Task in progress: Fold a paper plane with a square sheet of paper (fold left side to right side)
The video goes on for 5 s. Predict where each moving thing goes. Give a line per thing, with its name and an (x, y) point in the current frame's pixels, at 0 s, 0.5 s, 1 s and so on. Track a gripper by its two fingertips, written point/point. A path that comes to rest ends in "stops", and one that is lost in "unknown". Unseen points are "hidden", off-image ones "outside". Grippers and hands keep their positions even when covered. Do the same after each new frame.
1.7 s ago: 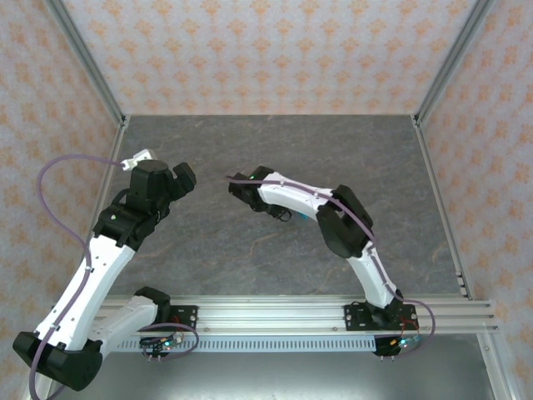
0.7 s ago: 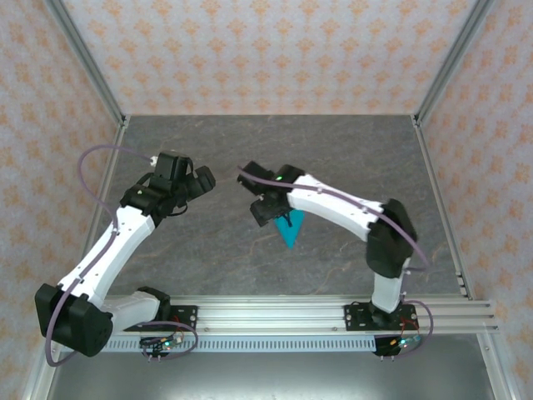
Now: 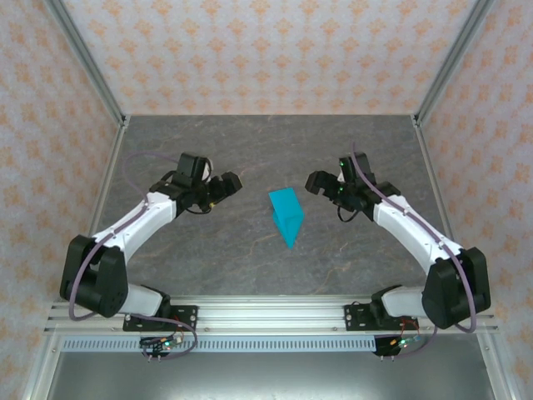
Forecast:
blue folded paper: (287, 214) (287, 214) (286, 215) (282, 218) (278, 217) (276, 217) (276, 217) (276, 217) (275, 217) (272, 218) (266, 219)
robot's left gripper: (220, 199)/(239, 187) (249, 208)/(266, 198) (269, 203)/(278, 198) (277, 199)/(277, 199) (269, 197)/(269, 197) (270, 197)/(270, 197) (270, 197)/(270, 197) (267, 197)/(272, 195) (247, 193)/(261, 191) (263, 223)/(279, 230) (259, 229)/(275, 240)
robot's right gripper: (310, 185)/(335, 196) (311, 182)/(332, 196) (308, 187)/(329, 198) (298, 201)/(317, 208) (284, 200)/(294, 205) (282, 201)/(288, 206) (284, 206)/(288, 209) (287, 210)/(288, 211) (291, 212)/(293, 214) (279, 207)/(281, 209) (277, 211)/(279, 213)

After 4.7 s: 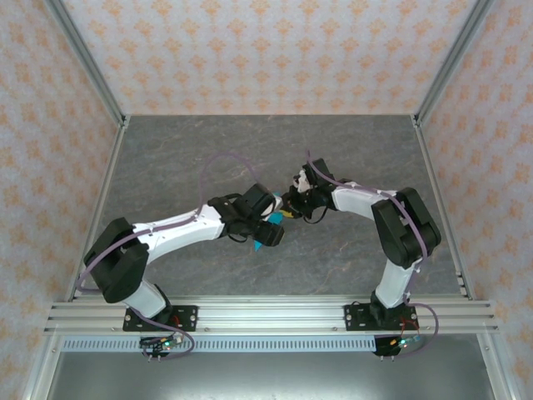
blue folded paper: (268, 218) (264, 219) (263, 220) (261, 219) (260, 217) (260, 217) (260, 217) (263, 216) (272, 208) (273, 205) (270, 203)
robot's left gripper: (261, 227)/(278, 236) (258, 233)/(271, 242) (257, 233)/(266, 241) (258, 235)/(265, 241) (257, 232)/(267, 242) (255, 231)/(261, 236) (258, 233)/(258, 234) (264, 234)/(264, 235) (274, 226)/(274, 226) (276, 222)/(277, 223) (279, 217)/(279, 217)
robot's right gripper: (276, 210)/(279, 212) (275, 213)/(278, 215) (274, 214)/(277, 216) (274, 214)/(277, 216) (272, 210)/(276, 213) (272, 212)/(276, 214) (273, 212)/(278, 215) (294, 185)/(308, 192) (305, 196)/(321, 204) (303, 203)/(318, 210) (294, 207)/(307, 214)

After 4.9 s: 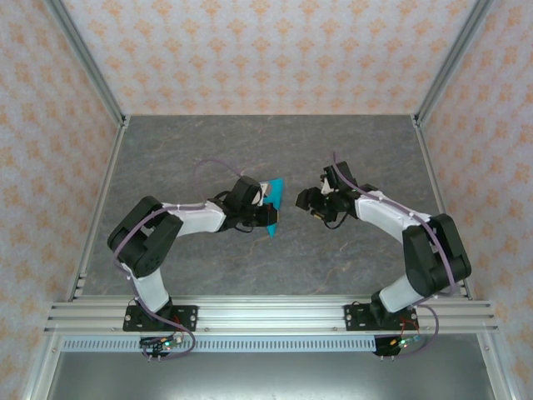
robot's left gripper: (277, 218)/(277, 218) (276, 219)/(276, 219) (268, 217)/(268, 217) (270, 217)/(270, 217) (270, 217)/(270, 217) (270, 218)/(270, 218) (269, 218)/(269, 218) (266, 220)/(266, 220) stops
robot's right gripper: (298, 205)/(311, 212) (286, 205)/(297, 212) (281, 204)/(292, 211) (266, 184)/(280, 197) (259, 180)/(274, 195) (257, 183)/(273, 197) (256, 186)/(274, 198) (256, 186)/(274, 198) (256, 186)/(274, 198) (273, 188)/(283, 194) (268, 200)/(271, 202)

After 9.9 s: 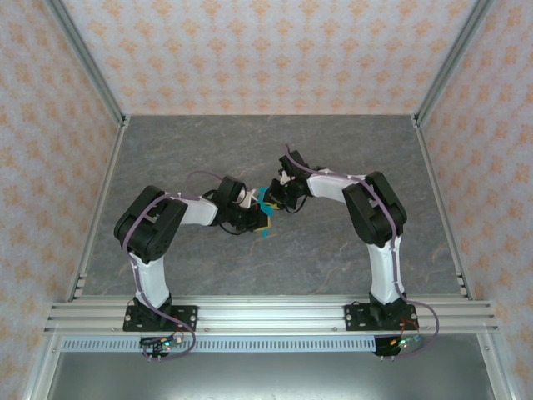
robot's right gripper: (265, 203)/(269, 204) (267, 197)/(270, 199) (273, 186)/(277, 188) (281, 173)/(285, 175) (269, 184)/(272, 185) (269, 197)/(271, 198) stops

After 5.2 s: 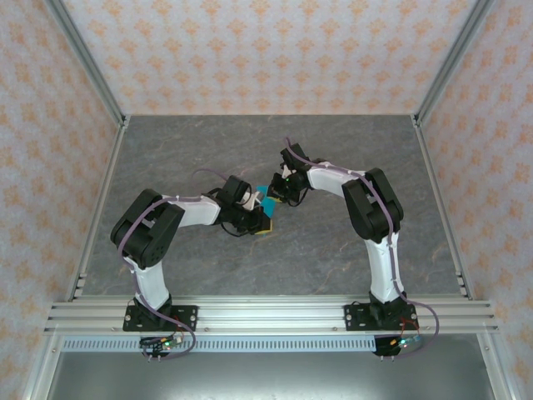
robot's left gripper: (271, 230)/(271, 230) (269, 231)/(270, 230) (269, 232)/(270, 231) (269, 233)/(269, 233) (266, 239)/(266, 239) (270, 222)/(270, 222) (270, 225)/(270, 225) (266, 241)/(266, 241) (261, 231)/(261, 231) (226, 202)/(239, 199) (214, 200)/(229, 196)
robot's right gripper: (270, 198)/(272, 199) (270, 198)/(272, 199) (270, 198)/(272, 199) (270, 198)/(272, 199) (270, 198)/(272, 199) (270, 198)/(272, 199) (270, 198)/(272, 199) (270, 198)/(272, 199) (268, 195)/(273, 198) (274, 183)/(288, 186) (263, 209)/(279, 209)

